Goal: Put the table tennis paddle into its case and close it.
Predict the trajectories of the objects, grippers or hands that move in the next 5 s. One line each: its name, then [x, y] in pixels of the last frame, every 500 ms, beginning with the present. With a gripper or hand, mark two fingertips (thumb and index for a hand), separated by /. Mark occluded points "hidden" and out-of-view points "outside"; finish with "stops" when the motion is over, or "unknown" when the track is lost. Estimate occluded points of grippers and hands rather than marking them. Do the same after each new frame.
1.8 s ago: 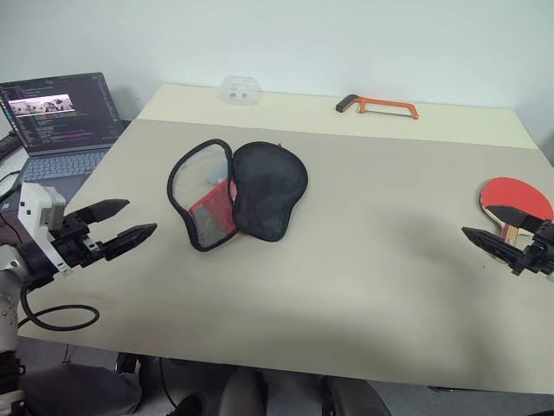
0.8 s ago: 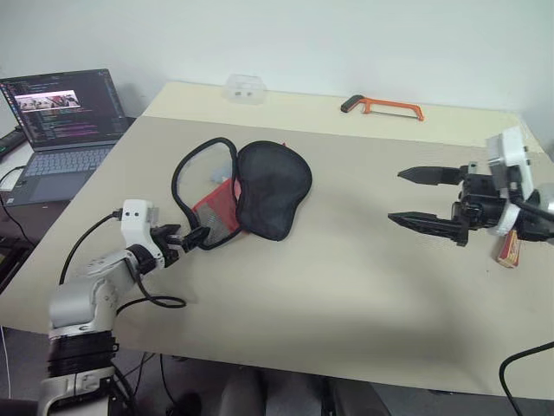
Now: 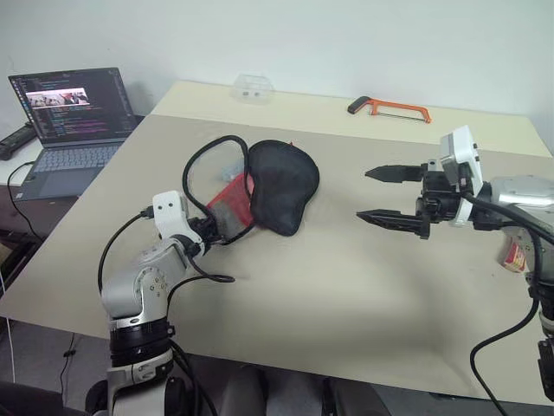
red and black paddle case: [252, 188] [287, 186] [309, 178] [330, 174] [351, 172] [352, 170] [347, 168] [342, 166] [339, 170] [336, 174] [329, 175]
blue and white plush keychain: [235, 172] [242, 172] [259, 165] [270, 148] [277, 149] [278, 149] [278, 149] [278, 149] [276, 149] [276, 149] [270, 150]
left gripper: [210, 220]/[217, 224] [230, 199]/[232, 206] [257, 186]/[259, 193] [287, 188]/[290, 195] [326, 196]/[328, 201] [328, 196]/[330, 201] [321, 194]/[322, 199] [313, 192]/[315, 198] [306, 190]/[315, 198] [295, 189]/[311, 200] [263, 188]/[279, 206]
right gripper: [364, 174]/[356, 214] [361, 169]/[351, 207] [361, 164]/[349, 200] [362, 159]/[348, 198] [360, 157]/[347, 195] [361, 153]/[346, 190] [362, 148]/[346, 185] [364, 143]/[346, 179] [375, 145]/[357, 172] [388, 148]/[370, 163] [400, 161]/[382, 168]

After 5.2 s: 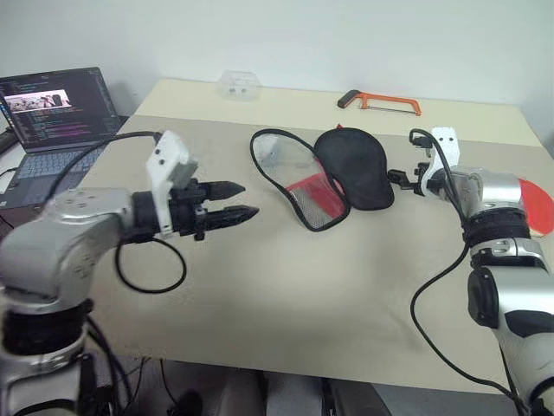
red and black paddle case: [325, 175] [325, 175] [327, 173] [345, 177] [358, 184] [371, 191] [371, 191] [369, 190] stops
red table tennis paddle: [520, 212] [520, 212] [520, 212] [520, 212] [520, 212] [520, 212] [520, 212] [516, 210] [514, 209] [495, 200] [476, 150]
blue and white plush keychain: [267, 150] [267, 150] [266, 150] [271, 148] [286, 150] [301, 151] [302, 151] [299, 152] stops
left gripper: [246, 188]/[259, 210] [244, 203]/[255, 228] [231, 195]/[243, 219] [233, 198]/[244, 222] [239, 199]/[249, 223] [245, 200]/[254, 224] [253, 192]/[261, 215] [277, 195]/[280, 218] [278, 198]/[281, 224] [273, 199]/[277, 224] [273, 199]/[277, 224]
right gripper: [403, 169]/[387, 174] [386, 182]/[382, 187] [386, 182]/[385, 186] [407, 176]/[406, 180] [419, 189]/[419, 193] [432, 202]/[431, 206] [486, 180]/[467, 185] [521, 217]/[502, 222] [507, 225]/[484, 227] [497, 222]/[485, 222] [479, 180]/[465, 180]

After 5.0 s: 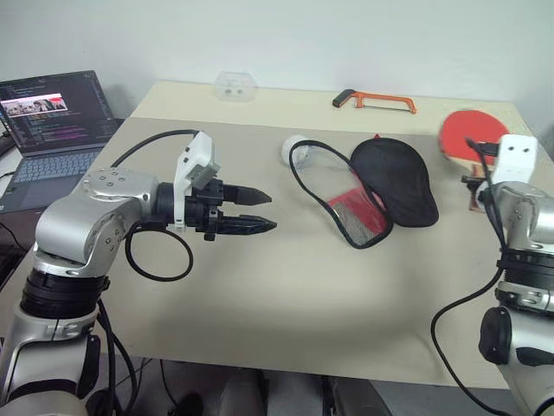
red and black paddle case: [367, 189] [367, 189] [367, 189] [367, 188] [368, 186] [374, 189] [376, 189] [379, 188] [395, 184] [410, 180] [390, 179]
red table tennis paddle: [476, 150] [442, 160] [408, 171] [392, 175] [392, 175] [400, 176] [402, 176] [402, 176] [404, 176] [405, 177] [389, 175]
left gripper: [273, 199]/[277, 224] [265, 197]/[271, 221] [258, 194]/[265, 218] [252, 197]/[261, 220] [248, 196]/[258, 218] [263, 196]/[275, 216] [297, 204]/[301, 210] [322, 199]/[325, 203] [348, 189]/[350, 194] [373, 179]/[376, 184] [319, 172]/[322, 180]
right gripper: [479, 180]/[465, 180] [450, 187]/[438, 188] [422, 194]/[411, 196] [409, 197]/[397, 200] [415, 191]/[383, 200] [467, 141]/[431, 160] [405, 181]/[388, 216] [403, 173]/[384, 206] [432, 125]/[402, 153] [461, 78]/[420, 101] [462, 155]/[426, 162]

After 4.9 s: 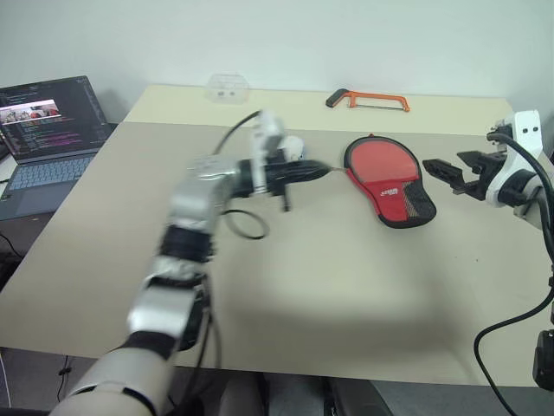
red and black paddle case: [389, 179] [397, 181] [398, 182] [397, 181] [392, 181] [380, 178] [368, 192] [355, 211] [342, 242] [332, 267] [334, 278]
red table tennis paddle: [388, 175] [396, 177] [397, 178] [396, 178] [391, 177] [380, 174] [367, 188] [355, 206] [340, 235] [331, 259] [333, 269]
blue and white plush keychain: [292, 152] [300, 153] [301, 153] [300, 153] [297, 153] [292, 153] [291, 153] [290, 153] [292, 162] [295, 179] [297, 188]
left gripper: [330, 166]/[332, 170] [275, 195]/[282, 220] [249, 213]/[260, 247] [247, 219]/[258, 255] [249, 222]/[260, 257] [251, 220]/[262, 256] [252, 220]/[263, 257] [254, 221]/[263, 258] [253, 223]/[261, 260] [254, 226]/[261, 264] [254, 227]/[261, 265]
right gripper: [457, 153]/[422, 162] [484, 161]/[443, 161] [484, 174]/[445, 173] [445, 196]/[429, 191] [422, 204]/[415, 198] [407, 210]/[403, 205] [387, 231]/[384, 229] [365, 255]/[362, 258] [347, 290]/[346, 296] [336, 321]/[334, 327] [343, 334]/[341, 340]

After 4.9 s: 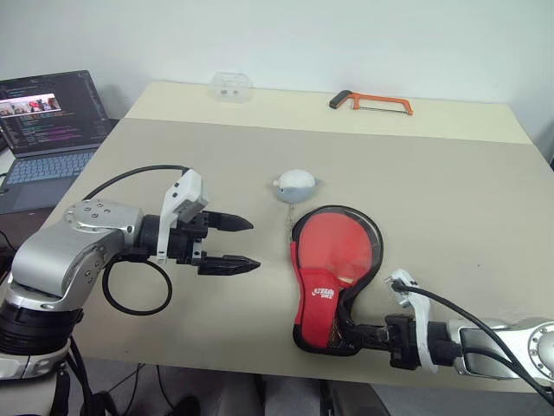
red and black paddle case: [334, 276] [334, 285] [334, 287] [334, 289] stops
red table tennis paddle: [332, 267] [334, 276] [334, 277] stops
blue and white plush keychain: [296, 186] [299, 192] [301, 194] [302, 194] [304, 194] [306, 194] [307, 194] [310, 194] [321, 175] [373, 174] [392, 202]
white handheld controller: hidden hidden hidden hidden hidden hidden hidden [5, 132] [40, 118] [75, 173] [55, 220]
left gripper: [254, 227]/[261, 264] [255, 229]/[261, 266] [252, 228]/[259, 264] [252, 227]/[259, 263] [259, 189]/[272, 220] [278, 171]/[294, 196] [294, 178]/[307, 204] [306, 183]/[313, 203] [322, 168]/[325, 182] [373, 168]/[374, 181] [392, 195]/[392, 208]
right gripper: [343, 332]/[341, 338] [345, 341]/[343, 348] [345, 341]/[344, 348] [374, 325]/[362, 346] [363, 246]/[342, 275] [339, 222]/[316, 250] [331, 243]/[309, 269] [329, 244]/[305, 268] [328, 242]/[304, 264] [327, 244]/[304, 266] [323, 244]/[300, 267]
human hand on the left: outside outside outside outside outside outside outside [2, 158]/[22, 130] [40, 144]/[71, 121] [61, 206]/[116, 177] [30, 250]/[101, 218]

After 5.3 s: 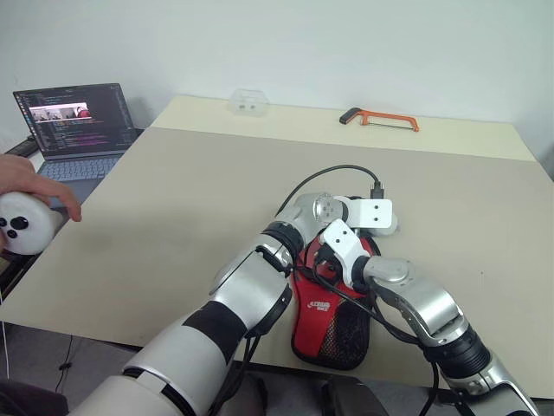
red and black paddle case: [334, 293] [334, 293] [338, 294] [350, 296] [350, 296] [351, 296] [351, 296] [351, 296] [351, 296] [351, 296] [357, 300]
red table tennis paddle: [334, 282] [334, 282] [338, 282] [350, 285] [350, 285] [351, 285] [351, 285] [351, 285] [351, 285] [351, 285] [358, 289]
blue and white plush keychain: [379, 223] [369, 208] [359, 191] [372, 196] [370, 193] [372, 194] [375, 194] [380, 192] [384, 190] [417, 197] [447, 228]
left gripper: [381, 215]/[381, 228] [352, 176]/[359, 213] [309, 161]/[314, 199] [298, 214]/[305, 251] [341, 234]/[357, 269] [351, 237]/[369, 270] [356, 238]/[376, 269] [358, 238]/[378, 269] [360, 239]/[380, 270] [363, 241]/[382, 272] [370, 250]/[390, 283]
right gripper: [319, 244]/[296, 268] [318, 243]/[295, 266] [327, 244]/[305, 269] [356, 235]/[341, 266] [385, 182]/[372, 216] [378, 178]/[371, 202] [375, 182]/[374, 205] [378, 184]/[377, 201] [382, 185]/[381, 198] [416, 190]/[415, 202] [451, 219]/[451, 232]
human hand on the left: [2, 246]/[78, 218] [2, 184]/[26, 189] outside outside outside outside outside outside [2, 239]/[14, 225] [2, 328]/[10, 321] outside

